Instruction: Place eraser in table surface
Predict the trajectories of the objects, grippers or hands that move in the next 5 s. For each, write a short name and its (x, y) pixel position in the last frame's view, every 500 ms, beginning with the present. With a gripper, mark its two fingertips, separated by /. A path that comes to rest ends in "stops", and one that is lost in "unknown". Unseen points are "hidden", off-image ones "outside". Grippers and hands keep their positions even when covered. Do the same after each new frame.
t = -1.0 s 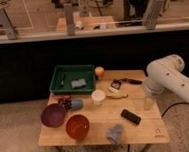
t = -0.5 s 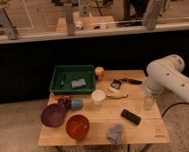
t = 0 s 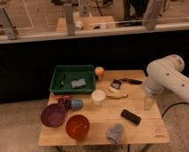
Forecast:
black eraser: (131, 117) (131, 117) (131, 117) (131, 117) (131, 117) (131, 117) (131, 117) (131, 118) (132, 116) (134, 110) (135, 110)
robot's right gripper: (146, 109)/(141, 87) (146, 109)/(141, 87) (146, 109)/(141, 87) (146, 111)/(140, 91) (143, 122)/(138, 102) (140, 130)/(135, 110) (137, 130)/(133, 110) (134, 126)/(131, 113) (133, 120)/(132, 118) (137, 111)/(136, 110) (144, 101)/(144, 99)

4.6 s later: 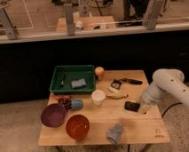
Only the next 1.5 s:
black eraser: (135, 108) (135, 110) (135, 113) (135, 115)
robot's right gripper: (138, 108)/(138, 107) (145, 100)/(145, 99) (141, 107)/(141, 106) (138, 120)/(136, 113)

